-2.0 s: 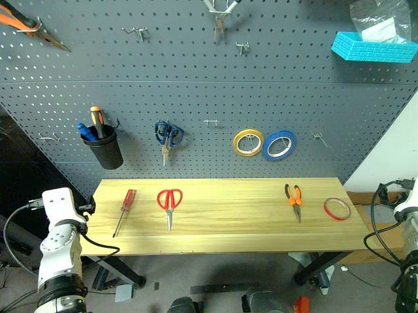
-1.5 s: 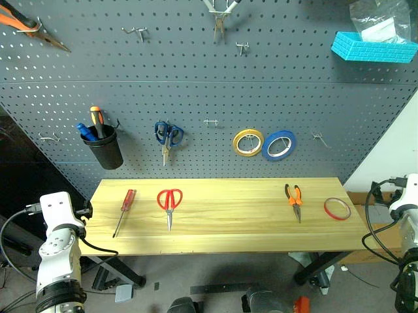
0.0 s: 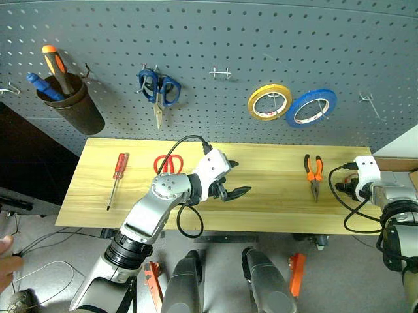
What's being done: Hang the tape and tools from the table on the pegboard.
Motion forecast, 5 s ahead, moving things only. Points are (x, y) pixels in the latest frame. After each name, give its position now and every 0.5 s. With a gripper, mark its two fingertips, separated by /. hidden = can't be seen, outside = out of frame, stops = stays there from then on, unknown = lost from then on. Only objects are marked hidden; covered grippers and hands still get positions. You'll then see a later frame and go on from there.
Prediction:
red tape roll: (361, 185) (363, 176) (366, 153) (386, 110) (373, 109) (359, 110) (357, 110) (355, 110) (355, 110) (354, 111) (353, 115)
orange and black pliers: (314, 176) (315, 176) (313, 175) (313, 174) (313, 174) (313, 174) (313, 174) (314, 173) (310, 170) (283, 153) (253, 67)
left gripper: (239, 164)/(251, 188) (251, 162)/(262, 190) (263, 159)/(273, 188) (268, 154)/(277, 185) (268, 153)/(278, 183) (257, 155)/(266, 185) (241, 160)/(247, 188) (227, 160)/(233, 187) (206, 153)/(216, 177) (192, 146)/(206, 170) (177, 130)/(194, 153)
right gripper: (336, 186)/(363, 183) (347, 181)/(363, 180) (358, 165)/(366, 165) (374, 124)/(381, 124) (362, 119)/(373, 118) (334, 142)/(361, 140) (318, 163)/(338, 162) (311, 179)/(320, 179) (307, 177)/(314, 177) (282, 164)/(290, 162) (252, 88)/(261, 86)

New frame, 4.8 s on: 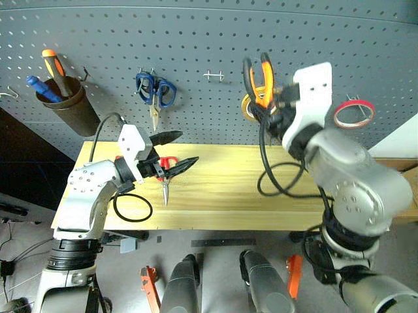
red tape roll: (354, 114) (351, 115) (351, 117) (351, 118) (350, 119) (347, 118) stops
orange and black pliers: (261, 93) (240, 30) (217, 15) (211, 32) (220, 55) (221, 64) (220, 66) (222, 67) (219, 67) stops
red scissors: (165, 177) (165, 178) (165, 178) (167, 177) (167, 177) (167, 177) (167, 177) (168, 177) (167, 176) (163, 178) (162, 160)
left gripper: (184, 133)/(199, 157) (168, 125)/(186, 147) (166, 120)/(185, 142) (170, 119)/(189, 142) (173, 120)/(191, 144) (174, 121)/(192, 145) (167, 140)/(187, 157) (151, 178)/(173, 182) (157, 185)/(171, 185) (157, 185)/(165, 186) (153, 168)/(163, 172)
right gripper: (261, 113)/(269, 112) (239, 50)/(248, 47) (216, 38)/(224, 36) (210, 56)/(218, 54) (216, 75)/(224, 73) (212, 86)/(231, 81) (197, 127)/(227, 109) (199, 185)/(220, 160) (206, 198)/(224, 172) (213, 197)/(229, 170) (217, 192)/(232, 161)

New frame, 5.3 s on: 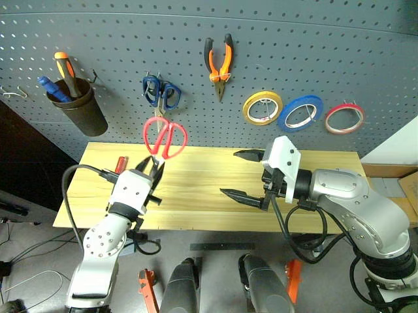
red tape roll: (345, 119) (347, 118) (349, 118) (349, 117) (354, 113) (355, 107) (349, 105) (354, 108) (354, 109) (354, 111) (355, 115)
orange and black pliers: (219, 67) (218, 67) (217, 66) (217, 65) (218, 57) (215, 48) (208, 48) (217, 48) (217, 49) (218, 51) (222, 55)
red scissors: (163, 145) (156, 120) (158, 111) (155, 103) (152, 98) (147, 92) (142, 93) (148, 91) (148, 91) (149, 92) (154, 94)
red screwdriver: (118, 180) hidden hidden hidden (114, 177) (108, 176) (107, 178) (111, 139) (53, 21) (11, 16) (8, 26)
left gripper: (152, 156)/(164, 161) (145, 132)/(159, 139) (145, 128)/(162, 136) (125, 150)/(157, 159) (85, 174)/(122, 172) (92, 172)/(119, 169) (98, 173)/(111, 172) (104, 133)/(118, 134) (40, 4)/(64, 7) (3, 2)/(19, 1) (2, 6)/(13, 3)
right gripper: (219, 189)/(233, 154) (221, 176)/(237, 143) (219, 166)/(237, 134) (208, 169)/(228, 140) (184, 176)/(206, 155) (175, 171)/(195, 148) (178, 163)/(196, 140) (184, 162)/(203, 129) (183, 161)/(200, 123) (176, 149)/(196, 110) (169, 122)/(192, 81)

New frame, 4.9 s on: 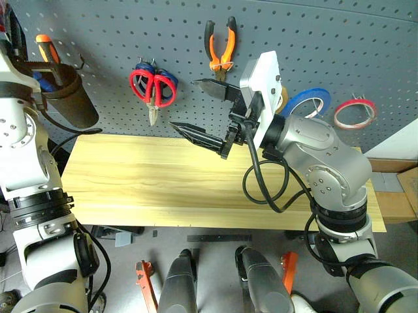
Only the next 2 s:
red tape roll: (355, 114) (356, 119) (351, 117) (353, 118) (340, 123)
orange and black pliers: (221, 54) (225, 59) (219, 58) (223, 60) (216, 75)
red scissors: (153, 93) (160, 95) (153, 96) (157, 97) (158, 109)
red screwdriver: (5, 29) (17, 14) (38, 31) hidden (89, 98)
left gripper: (0, 8)/(9, 4) (10, 0)/(26, 0) (24, 18)/(46, 17) (34, 3)/(106, 3) (147, 101)/(188, 115)
right gripper: (169, 122)/(191, 82) (169, 121)/(193, 81) (172, 122)/(194, 82) (187, 125)/(207, 87) (222, 175)/(239, 143)

